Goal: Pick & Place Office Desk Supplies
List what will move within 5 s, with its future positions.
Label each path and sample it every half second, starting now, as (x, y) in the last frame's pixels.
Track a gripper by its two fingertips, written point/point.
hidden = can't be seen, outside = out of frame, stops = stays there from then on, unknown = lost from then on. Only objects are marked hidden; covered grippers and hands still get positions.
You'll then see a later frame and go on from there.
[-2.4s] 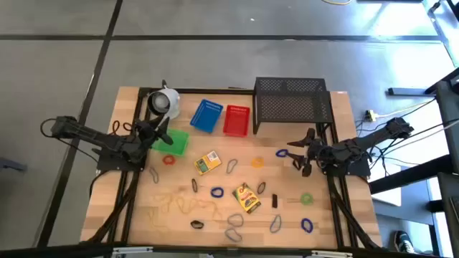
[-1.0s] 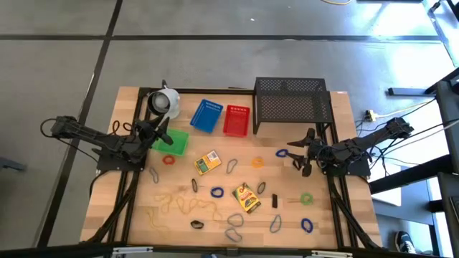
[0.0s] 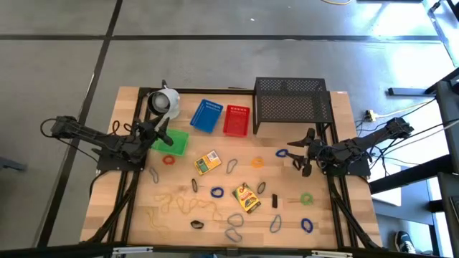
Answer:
robot's left gripper: (165, 115)/(170, 118) (178, 125)/(181, 130) (178, 125)/(180, 131) (188, 126)/(191, 135) (192, 156)/(195, 164) (155, 166)/(162, 172) (154, 173)/(160, 178) (155, 177)/(159, 181) (158, 180)/(158, 180) (179, 182)/(179, 182) (217, 152)/(217, 153)
robot's right gripper: (286, 153)/(287, 144) (286, 159)/(286, 149) (289, 153)/(289, 143) (293, 143)/(295, 133) stops

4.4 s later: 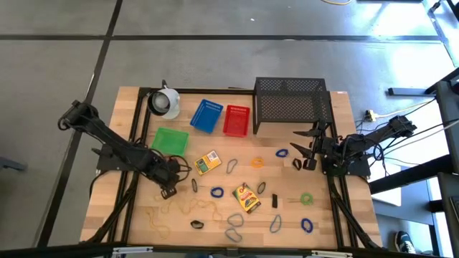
gray hair tie: hidden hidden (232, 120) (234, 110) (236, 117) (238, 123) (238, 126) stops
robot's left gripper: (172, 183)/(172, 183) (211, 161)/(211, 162) (233, 127)/(233, 127) (237, 115)/(237, 116) (236, 124)/(236, 124) (237, 127)/(238, 128) (236, 126)/(238, 129) (241, 150)/(241, 156) (203, 167)/(201, 172) (197, 165)/(195, 169) (198, 164)/(196, 167)

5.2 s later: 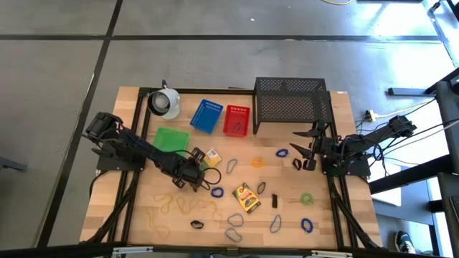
yellow and green crayon box: (208, 161) (209, 159) (214, 155) (214, 146) hidden hidden (199, 122) hidden (199, 121) stops
robot's left gripper: (198, 166)/(197, 166) (198, 167)/(198, 167) (211, 156)/(211, 156) (215, 145)/(215, 145) (207, 122)/(207, 122) (200, 103)/(200, 104) (199, 101)/(199, 101) (205, 110)/(205, 110) (211, 161)/(211, 161) (204, 177)/(205, 182) (197, 180)/(202, 187)

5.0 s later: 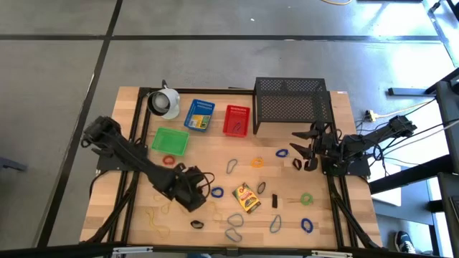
black elastic band: hidden hidden hidden hidden (227, 172) (245, 155) (245, 134) (236, 117) (236, 124) (235, 125) (234, 128)
robot's left gripper: (197, 180)/(202, 187) (192, 183)/(198, 189) (193, 185)/(195, 188) (200, 180)/(200, 180) (234, 179)/(234, 179) (254, 164)/(254, 164) (239, 129)/(239, 129) (236, 124)/(236, 124) (236, 126)/(236, 126) (236, 128)/(236, 128) (235, 128)/(237, 130)

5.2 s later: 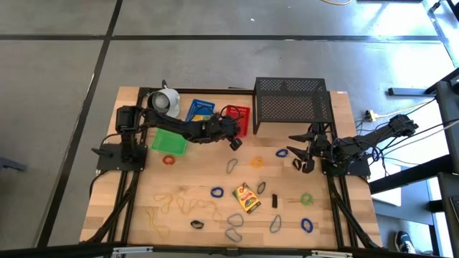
red hair tie: (169, 160) (169, 160) hidden hidden hidden hidden hidden hidden hidden hidden (199, 168)
robot's left gripper: (237, 127)/(239, 130) (242, 134)/(244, 139) (196, 164)/(199, 168) (167, 165)/(176, 169) (166, 163)/(175, 168) (164, 166)/(173, 170) (166, 164)/(175, 169) (167, 162)/(176, 166) (171, 168)/(176, 171) (175, 171)/(175, 172) (195, 173)/(195, 173)

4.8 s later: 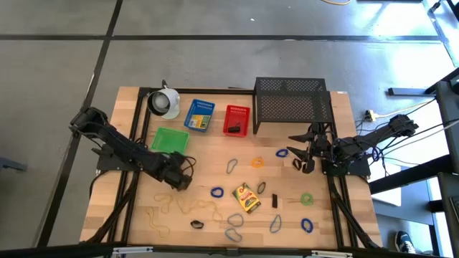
red hair tie: hidden (206, 165) (224, 155) (214, 153) hidden hidden hidden hidden hidden hidden (181, 139)
robot's left gripper: (181, 173)/(181, 174) (221, 168)/(221, 168) (230, 160)/(231, 161) (217, 157)/(218, 157) (185, 144)/(185, 144) (172, 139)/(172, 139) (176, 139)/(176, 139) (176, 139)/(177, 140) (175, 139)/(178, 140) (170, 136)/(175, 139) (199, 150)/(203, 153)

